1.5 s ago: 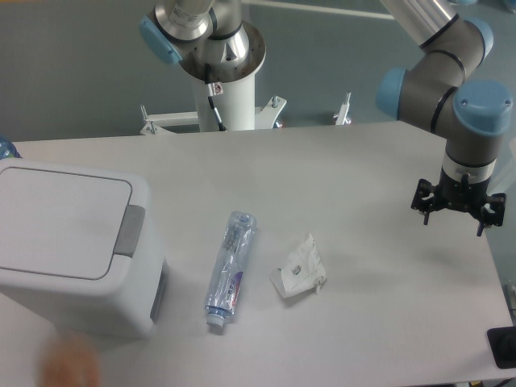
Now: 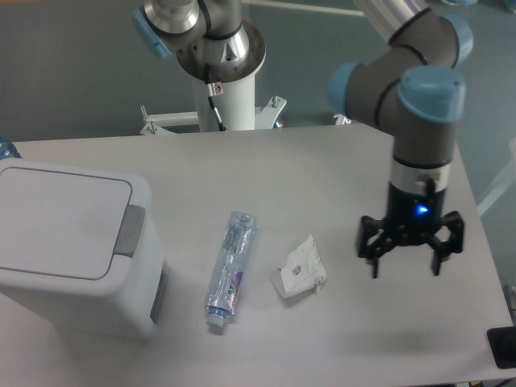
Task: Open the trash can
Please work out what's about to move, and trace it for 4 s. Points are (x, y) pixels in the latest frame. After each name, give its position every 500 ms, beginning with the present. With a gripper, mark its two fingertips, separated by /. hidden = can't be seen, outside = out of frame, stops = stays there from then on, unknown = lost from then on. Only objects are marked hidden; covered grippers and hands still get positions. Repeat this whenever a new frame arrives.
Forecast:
white trash can lid: (60, 223) (60, 223) (60, 223) (60, 223) (60, 223) (60, 223) (25, 194) (5, 177) (5, 177)
gripper: (437, 270)/(381, 273) (325, 273)/(262, 271) (232, 226)/(171, 215) (213, 251)/(151, 237) (199, 253)/(139, 238) (200, 254)/(140, 239) (201, 254)/(141, 240) (218, 249)/(152, 235) (368, 245)/(308, 246)

